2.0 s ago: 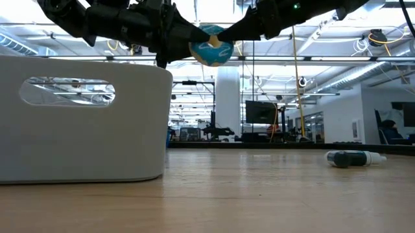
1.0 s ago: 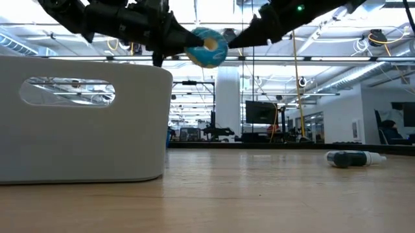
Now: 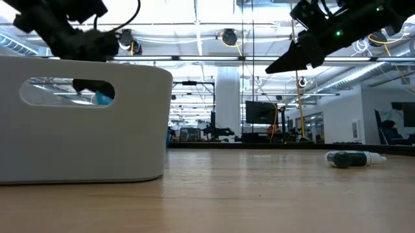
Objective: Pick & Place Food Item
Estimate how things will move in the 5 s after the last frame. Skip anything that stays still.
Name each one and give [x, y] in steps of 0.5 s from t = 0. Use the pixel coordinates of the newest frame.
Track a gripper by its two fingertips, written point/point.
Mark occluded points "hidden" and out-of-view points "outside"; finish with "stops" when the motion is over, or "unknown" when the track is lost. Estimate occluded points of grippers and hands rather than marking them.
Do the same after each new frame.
dark green and white marker: [356, 158] [356, 158] [356, 158] [356, 158] [356, 158] [356, 158] [356, 158] [356, 158] [354, 158] [337, 150] [288, 115]
robot's left gripper: [117, 98]/[117, 97] [116, 113]/[117, 112] [128, 121]/[128, 120] [127, 122]/[127, 120] [124, 124]/[127, 118] [125, 113]/[128, 107] [132, 85]/[137, 77] [140, 76]/[145, 69] [140, 75]/[146, 67] [140, 76]/[146, 66] [155, 65]/[160, 51]
robot's right gripper: [268, 70]/[270, 67] [267, 68]/[268, 66] [267, 68]/[268, 66] [267, 68]/[268, 66] [267, 68]/[268, 66] [267, 68]/[268, 66] [281, 69]/[276, 74] [370, 131]/[348, 133] [374, 157]/[353, 154] [350, 156]/[345, 155] [289, 116]/[287, 113]

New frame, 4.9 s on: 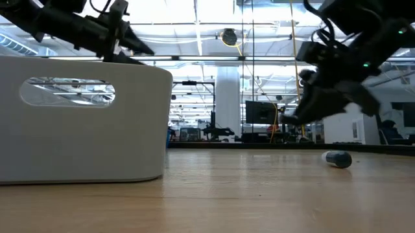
dark green and white marker: [294, 120] [268, 92] [249, 72] [251, 74] [252, 78] [250, 66] [249, 59] [245, 58] [231, 50] hidden hidden
robot's left gripper: [149, 68]/[154, 55] [185, 73]/[189, 58] [237, 67]/[244, 52] [246, 66]/[255, 53] [245, 65]/[254, 52] [245, 66]/[254, 54] [244, 67]/[253, 55] [247, 64]/[250, 60] [225, 50]/[227, 47] [161, 83]/[164, 81] [152, 111]/[156, 110]
robot's right gripper: [299, 124]/[297, 121] [257, 85]/[256, 82] [252, 77]/[252, 74] [254, 78]/[254, 75] [256, 83]/[256, 80] [249, 67]/[249, 64] [248, 62]/[248, 60] [249, 64]/[249, 61] [255, 58]/[257, 55] [263, 61]/[265, 58] [260, 62]/[262, 61]

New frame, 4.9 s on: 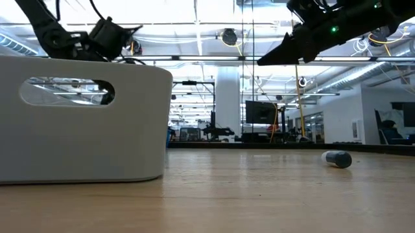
white marker with dark cap: [337, 159] [337, 159] [337, 159] [332, 159] [322, 158] [309, 157] [255, 109] [231, 84] [228, 73] [226, 66] [226, 66]
robot's left gripper: [151, 107]/[154, 106] [148, 118]/[156, 115] [157, 111]/[167, 103] [160, 109]/[170, 100] [162, 109]/[171, 99] [162, 109]/[171, 99] [172, 96]/[179, 83] [192, 73]/[201, 53] [212, 78]/[225, 60] [219, 79]/[233, 61] [223, 75]/[232, 62]
robot's right gripper: [260, 62]/[262, 60] [261, 65]/[263, 63] [277, 62]/[270, 65] [340, 137]/[318, 135] [338, 160]/[317, 157] [316, 157]/[308, 155] [261, 116]/[257, 113] [234, 88]/[234, 85] [230, 78]/[231, 74] [228, 70]/[229, 67] [228, 69]/[229, 65]

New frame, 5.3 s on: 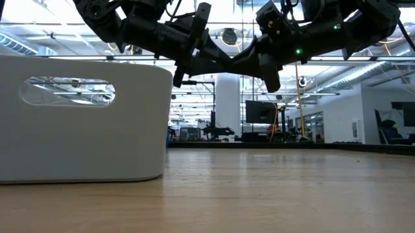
robot's left gripper: [226, 70]/[231, 62] [207, 68]/[211, 65] [159, 106]/[162, 105] [152, 113]/[157, 112] [156, 118]/[166, 111] [144, 54]/[143, 35] [121, 59]/[120, 43] [113, 65]/[112, 51] [110, 73]/[108, 60] [107, 75]/[105, 62] [108, 76]/[106, 64]
robot's right gripper: [228, 69]/[229, 65] [239, 64]/[243, 62] [251, 60]/[254, 58] [250, 60]/[253, 59] [250, 58]/[253, 57] [264, 66]/[265, 66] [284, 45]/[285, 46] [305, 44]/[304, 48] [327, 28]/[323, 34] [333, 42]/[327, 48] [333, 60]/[327, 65]

